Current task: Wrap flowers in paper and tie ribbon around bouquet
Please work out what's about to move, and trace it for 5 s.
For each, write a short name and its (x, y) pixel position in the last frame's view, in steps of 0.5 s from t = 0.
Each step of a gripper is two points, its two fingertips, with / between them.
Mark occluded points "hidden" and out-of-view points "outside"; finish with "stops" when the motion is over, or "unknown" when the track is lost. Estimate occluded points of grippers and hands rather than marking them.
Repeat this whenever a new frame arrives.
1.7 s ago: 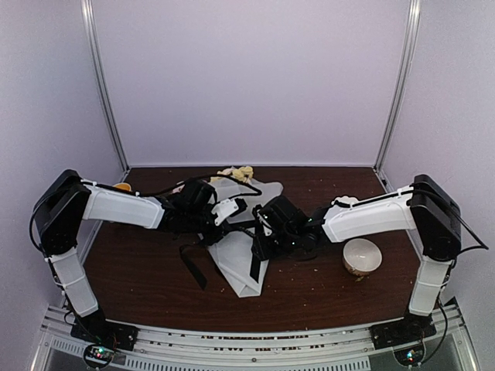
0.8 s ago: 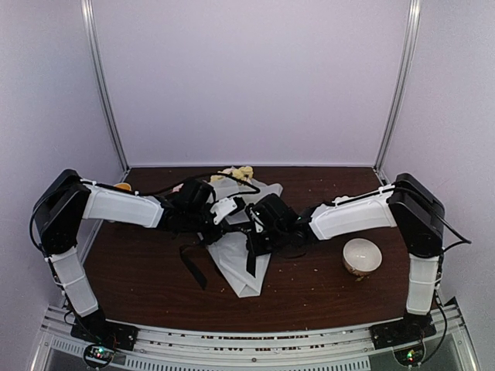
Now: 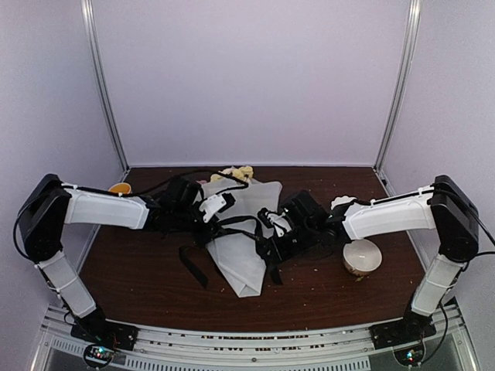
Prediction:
flower bouquet in white paper: (234, 224) (234, 224) (234, 224) (233, 224) (230, 223) (228, 223) (228, 223) (229, 223) (230, 223) (223, 217) (220, 213)
black printed ribbon: (230, 240) (233, 239) (235, 239) (234, 238) (232, 237) (230, 236) (229, 234) (228, 231) (229, 231) (245, 235) (249, 236)
left gripper: (200, 247)/(203, 245) (194, 254)/(198, 250) (189, 261)/(194, 255) (179, 255)/(184, 250) (168, 245)/(172, 242) (158, 236)/(162, 235) (162, 230)/(165, 230) (179, 214)/(181, 216) (185, 204)/(187, 207) (136, 236)/(137, 240) (117, 244)/(117, 248)
right gripper: (265, 257)/(268, 260) (269, 256)/(272, 258) (273, 254)/(276, 256) (277, 237)/(280, 240) (282, 216)/(284, 219) (285, 196)/(287, 200) (276, 187)/(278, 190) (255, 171)/(258, 174) (249, 168)/(251, 171) (349, 203)/(350, 207) (387, 215)/(387, 219)

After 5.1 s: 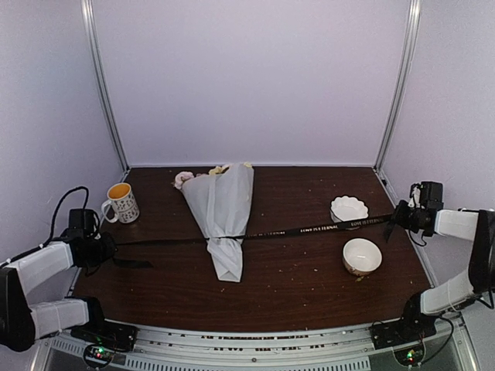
black printed ribbon: (249, 237) (251, 242) (247, 246) (242, 250) (248, 250) (252, 249) (244, 248) (241, 247) stops
left gripper: (114, 245)/(114, 249) (109, 247)/(110, 251) (108, 244)/(109, 247) (106, 241)/(108, 244) (138, 209)/(139, 212) (173, 174)/(174, 178) (157, 165)/(157, 168) (148, 165)/(148, 168) (138, 165)/(138, 168) (118, 171)/(119, 174) (100, 188)/(101, 191)
right gripper: (392, 216)/(393, 220) (392, 220)/(393, 224) (376, 208)/(381, 216) (361, 196)/(368, 207) (285, 203)/(304, 220) (263, 196)/(284, 217) (256, 219)/(277, 236) (246, 255)/(264, 263) (246, 256)/(257, 262) (260, 256)/(263, 259) (274, 256)/(276, 259)

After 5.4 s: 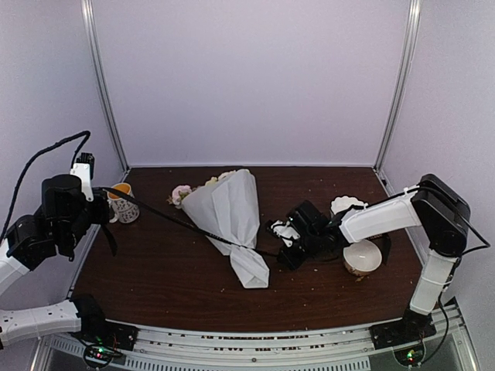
flower bouquet in white paper: (227, 219) (227, 221) (227, 225) (222, 227) stops
black printed ribbon: (240, 246) (240, 248) (258, 250) (252, 246) (251, 246) (250, 246) (255, 249) (274, 260) stops
left gripper: (103, 189)/(104, 192) (105, 186)/(106, 189) (165, 169)/(165, 172) (171, 147)/(171, 150) (167, 146)/(167, 149) (164, 146)/(164, 149) (173, 178)/(169, 189) (215, 257)/(209, 288) (197, 218)/(211, 242) (213, 221)/(221, 239) (216, 218)/(223, 236)
right gripper: (278, 256)/(280, 259) (281, 260)/(283, 263) (269, 248)/(295, 254) (209, 244)/(238, 250) (210, 237)/(229, 242) (212, 229)/(221, 233) (220, 221)/(222, 225) (223, 216)/(224, 219) stops

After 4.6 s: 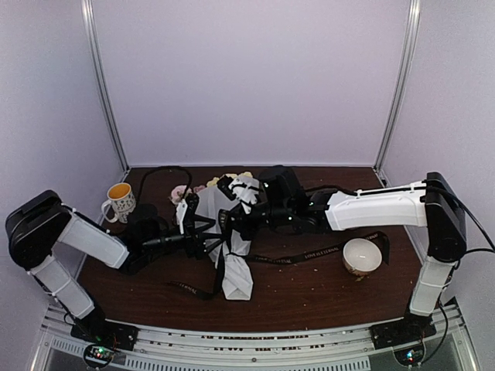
left gripper: (216, 222)/(223, 240) (216, 218)/(223, 235) (218, 226)/(225, 244) (222, 232)/(228, 250) (230, 231)/(233, 238) (233, 232)/(234, 235) (233, 235)/(233, 238) (232, 239)/(233, 242) stops
right gripper: (220, 217)/(222, 220) (220, 217)/(222, 220) (221, 218)/(222, 221) (221, 219)/(223, 222) (221, 218)/(223, 221) (231, 224)/(245, 233) (256, 236)/(270, 246) (284, 250)/(294, 259) (297, 256)/(306, 265) stops

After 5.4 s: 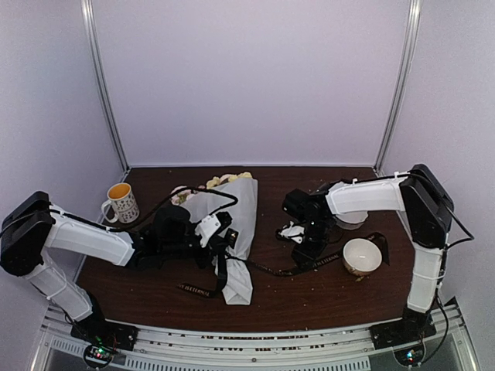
black printed ribbon: (278, 271) (278, 276) (278, 276) (266, 269) (254, 261) (251, 261) (254, 263) (253, 263) (237, 245) (220, 231) (217, 257)
right gripper: (299, 265)/(302, 267) (283, 286)/(287, 288) (273, 284)/(277, 287) (248, 252)/(252, 255) (222, 220)/(227, 224) (249, 223)/(256, 229) (299, 242)/(307, 250) (319, 244)/(324, 249) (259, 194)/(262, 198) (182, 156)/(187, 165) (195, 183)/(215, 192)

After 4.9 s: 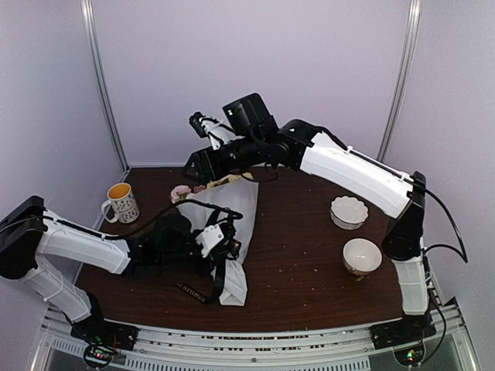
black printed ribbon: (218, 256) (214, 259) (213, 260) (213, 260) (208, 258) (207, 249) stops
left gripper: (234, 247)/(235, 250) (234, 245)/(235, 248) (231, 248)/(232, 252) (228, 254)/(229, 258) (211, 242)/(212, 246) (171, 252)/(171, 257) (166, 244)/(166, 254) (168, 258)/(165, 276) (175, 259)/(170, 279) (187, 259)/(180, 281) (210, 258)/(208, 285)
right gripper: (183, 173)/(201, 183) (229, 209)/(254, 217) (239, 224)/(258, 230) (234, 231)/(243, 236) (229, 236)/(231, 239) (229, 234)/(231, 237) (228, 232)/(231, 235) (228, 234)/(230, 237) (228, 234)/(230, 237) (228, 233)/(231, 236) (229, 228)/(232, 231)

